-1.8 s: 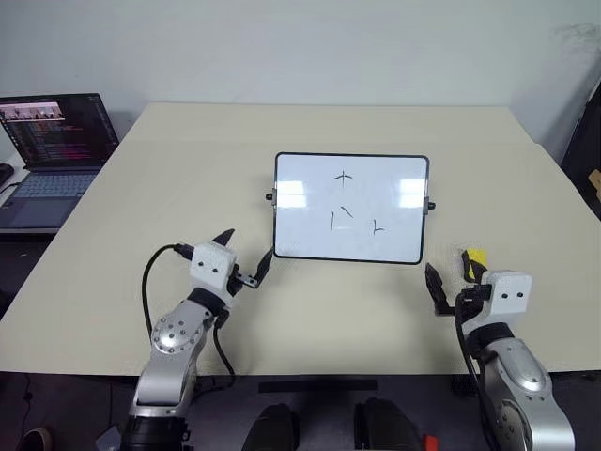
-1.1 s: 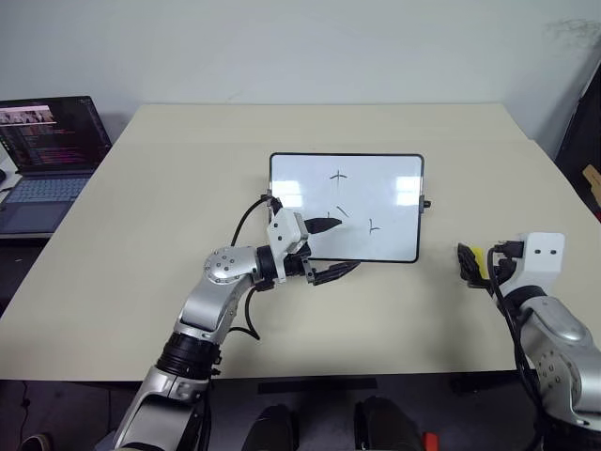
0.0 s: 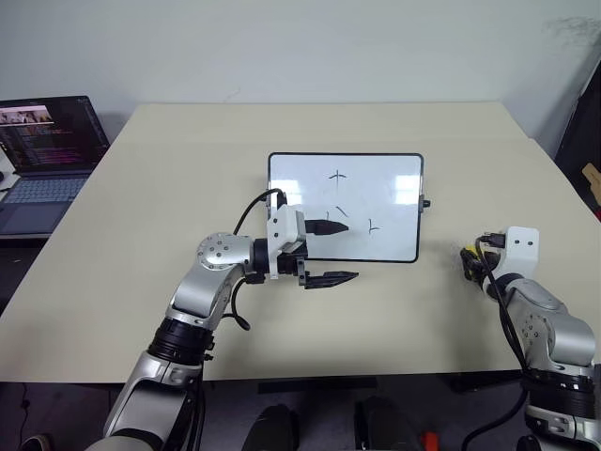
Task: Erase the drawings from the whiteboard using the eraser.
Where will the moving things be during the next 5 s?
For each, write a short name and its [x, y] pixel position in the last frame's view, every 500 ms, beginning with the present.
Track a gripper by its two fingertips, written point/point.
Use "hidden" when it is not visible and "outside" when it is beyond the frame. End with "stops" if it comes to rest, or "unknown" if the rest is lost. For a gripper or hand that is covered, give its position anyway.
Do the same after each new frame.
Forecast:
yellow and black eraser: [473, 262] [433, 231] [373, 184] [348, 173] [338, 173] [336, 178] [334, 182] [341, 180] [339, 185] [333, 191] [327, 197]
left gripper: [348, 227]/[359, 273] [307, 202]/[330, 237] [271, 174]/[304, 199] [269, 178]/[301, 202] [269, 180]/[301, 204] [271, 182]/[303, 206] [273, 184]/[305, 209] [275, 184]/[308, 209] [273, 194]/[305, 219] [270, 206]/[300, 231] [268, 218]/[296, 243]
right gripper: [462, 251]/[482, 251] [419, 223]/[442, 219] [358, 182]/[381, 173] [336, 174]/[356, 163] [327, 174]/[346, 164] [326, 179]/[344, 169] [325, 184]/[343, 174] [331, 183]/[349, 172] [329, 188]/[346, 176] [323, 195]/[339, 181] [317, 201]/[332, 186]

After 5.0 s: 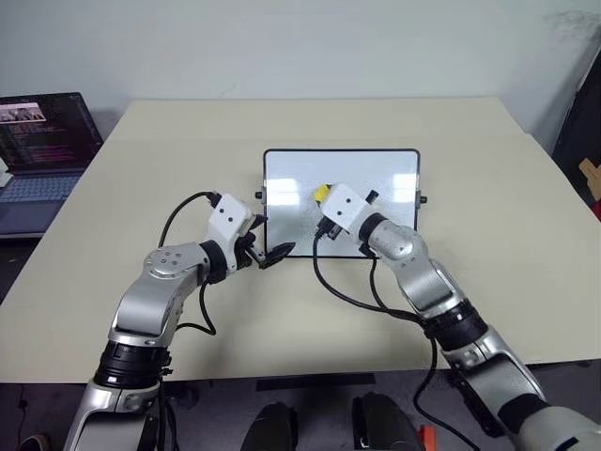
yellow and black eraser: [327, 197] [331, 228] [338, 198] [346, 208] [361, 212] [389, 231] [390, 224] [390, 218] [364, 233] [386, 217] [363, 243]
left gripper: [268, 218]/[296, 243] [274, 220]/[301, 247] [278, 221]/[305, 249] [282, 223]/[308, 251] [286, 222]/[312, 250] [293, 221]/[318, 249] [298, 222]/[323, 251] [304, 223]/[327, 254] [302, 225]/[326, 255] [292, 240]/[314, 270] [295, 242]/[316, 272]
right gripper: [317, 201]/[332, 186] [324, 234]/[333, 219] [330, 203]/[342, 188] [338, 213]/[349, 197] [349, 214]/[365, 202] [373, 229]/[393, 221] [375, 224]/[395, 214] [378, 218]/[397, 208] [354, 236]/[369, 222] [376, 221]/[391, 206] [355, 248]/[367, 233]

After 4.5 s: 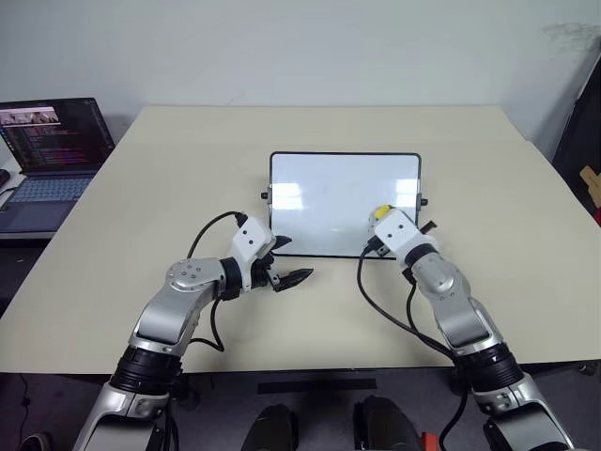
yellow and black eraser: [386, 217] [363, 243] [360, 231] [364, 221] [376, 233] [374, 226] [359, 201] [351, 213] [422, 230] [462, 258] [471, 256]
left gripper: [292, 240]/[314, 270] [295, 242]/[316, 272] [297, 242]/[317, 272] [298, 241]/[318, 272] [298, 241]/[319, 272] [299, 241]/[320, 272] [300, 241]/[321, 272] [302, 240]/[323, 271] [328, 225]/[345, 263] [378, 229]/[387, 274] [397, 241]/[401, 289]
right gripper: [376, 221]/[391, 206] [355, 248]/[367, 233] [351, 236]/[364, 221] [355, 226]/[368, 211] [367, 238]/[379, 223] [365, 230]/[377, 215] [351, 206]/[362, 190] [343, 218]/[353, 202] [410, 231]/[430, 219] [450, 255]/[473, 249] [459, 251]/[483, 249]

